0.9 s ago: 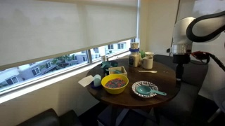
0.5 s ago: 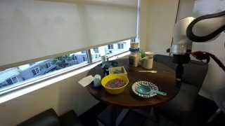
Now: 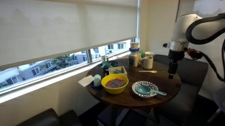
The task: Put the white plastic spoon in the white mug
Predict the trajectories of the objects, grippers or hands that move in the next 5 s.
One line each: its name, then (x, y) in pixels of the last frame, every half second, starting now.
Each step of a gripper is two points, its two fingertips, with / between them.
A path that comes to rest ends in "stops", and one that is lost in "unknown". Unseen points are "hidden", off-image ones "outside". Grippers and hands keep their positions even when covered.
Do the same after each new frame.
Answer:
white plastic spoon: (148, 71) (148, 71) (148, 71) (148, 71) (148, 71) (147, 72) (147, 72) (147, 68) (149, 57) (150, 48) (148, 50)
gripper: (170, 73)/(170, 79) (160, 66)/(164, 72) (154, 66)/(156, 72) (152, 67)/(152, 73) (149, 70)/(148, 74) (149, 71)/(148, 74) (148, 72)/(148, 73) (144, 69)/(144, 69) (146, 47)/(145, 48) (150, 49)/(149, 50) (148, 51)/(147, 52)

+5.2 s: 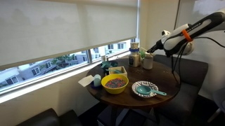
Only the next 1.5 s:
white plastic spoon: (148, 51) (146, 54) (145, 57) (145, 58)
gripper: (148, 52)/(147, 52) (146, 54)/(146, 55) (146, 53)/(144, 55) (143, 41)/(139, 46)

